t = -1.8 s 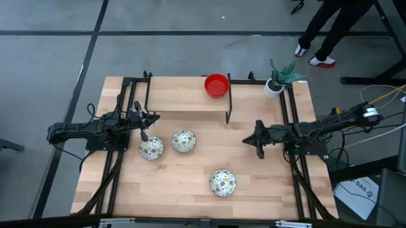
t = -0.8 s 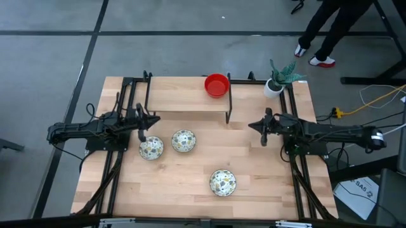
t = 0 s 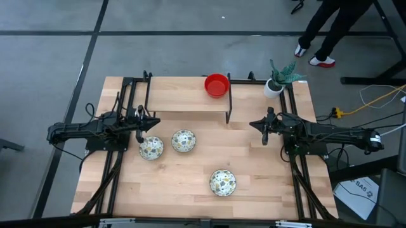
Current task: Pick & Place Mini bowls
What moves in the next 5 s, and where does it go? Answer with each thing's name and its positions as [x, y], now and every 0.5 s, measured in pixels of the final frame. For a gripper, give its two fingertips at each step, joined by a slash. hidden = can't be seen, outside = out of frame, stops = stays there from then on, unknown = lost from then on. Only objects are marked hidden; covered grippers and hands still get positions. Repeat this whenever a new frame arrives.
terrazzo patterned mini bowl: [151, 148] [151, 148] [151, 148] hidden hidden hidden [151, 148] [151, 148] [151, 145] [152, 143] [155, 138]
robot's left gripper: [160, 120]/[160, 121] [161, 127]/[161, 127] [165, 140]/[165, 141] [159, 154]/[159, 154] [158, 157]/[158, 158] [154, 153]/[156, 159] [153, 157]/[155, 163] [154, 155]/[157, 160] [151, 153]/[152, 157] [152, 155]/[152, 156] [158, 159]/[158, 159]

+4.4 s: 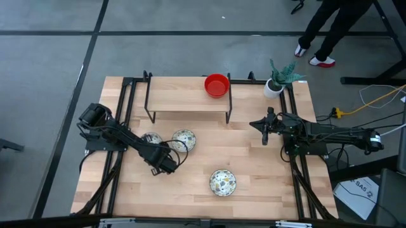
terrazzo patterned mini bowl: [151, 144] [154, 139] [157, 135] [163, 115] [166, 98] [165, 91] [165, 90] [165, 89] [165, 89] [166, 89] hidden
robot's left gripper: [151, 154]/[152, 156] [156, 160]/[156, 160] [163, 151]/[163, 151] [165, 128]/[165, 128] [168, 109]/[168, 109] [167, 103]/[167, 103] [162, 101]/[162, 101] [164, 99]/[164, 99] [164, 101]/[164, 101] [164, 101]/[164, 101] [162, 98]/[162, 98]

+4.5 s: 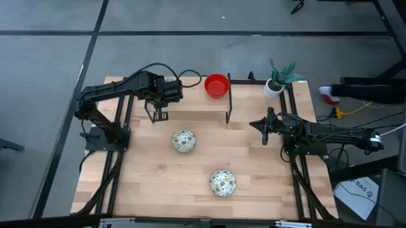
robot's left gripper: [164, 101]/[164, 101] [162, 98]/[162, 98] [165, 101]/[165, 101] [164, 102]/[164, 102] [164, 101]/[164, 102] [164, 101]/[164, 103] [165, 100]/[165, 104] [170, 98]/[170, 104] [176, 108]/[176, 114] [182, 123]/[182, 129] [189, 136]/[188, 142]

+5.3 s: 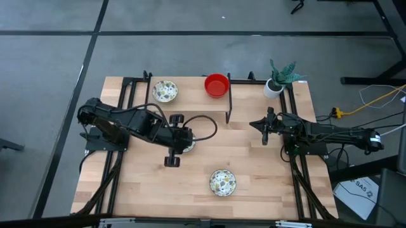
robot's left gripper: [188, 141]/[187, 146] [191, 146]/[191, 152] [195, 156]/[194, 161] [196, 156]/[195, 161] [194, 154]/[193, 159] [189, 159]/[188, 163] [185, 151]/[186, 155] [202, 157]/[202, 162] [201, 161]/[201, 169] [188, 156]/[188, 164] [186, 155]/[186, 163]

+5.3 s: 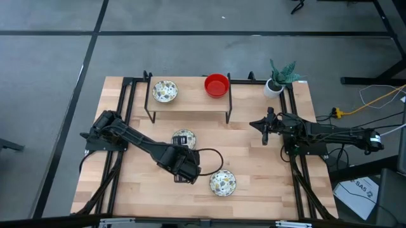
terrazzo patterned mini bowl: [183, 141] [183, 141] [183, 141] [183, 141] [183, 141] [184, 141] [187, 143] [192, 147] [191, 148] [195, 149] [192, 145]
robot's left gripper: [187, 153]/[187, 160] [189, 149]/[189, 157] [185, 147]/[186, 154] [182, 149]/[183, 155] [185, 149]/[186, 154] [187, 151]/[187, 152] [189, 153]/[189, 153] [194, 159]/[194, 159] [193, 161]/[193, 161] [198, 164]/[198, 164] [194, 159]/[194, 159]

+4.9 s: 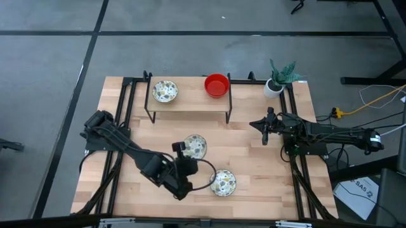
terrazzo patterned mini bowl: [194, 147] [183, 137] [181, 139] [177, 133] [174, 125] [172, 114] [169, 98] [165, 85] [163, 80] [160, 79] [158, 78]
robot's left gripper: [196, 161]/[196, 161] [187, 150]/[187, 150] [185, 152]/[185, 152] [180, 147]/[180, 147] [178, 140]/[178, 140] [176, 128]/[176, 128] [176, 111]/[176, 111] [174, 93]/[174, 93] [172, 90]/[172, 90] [167, 87]/[167, 87] [164, 86]/[164, 86]

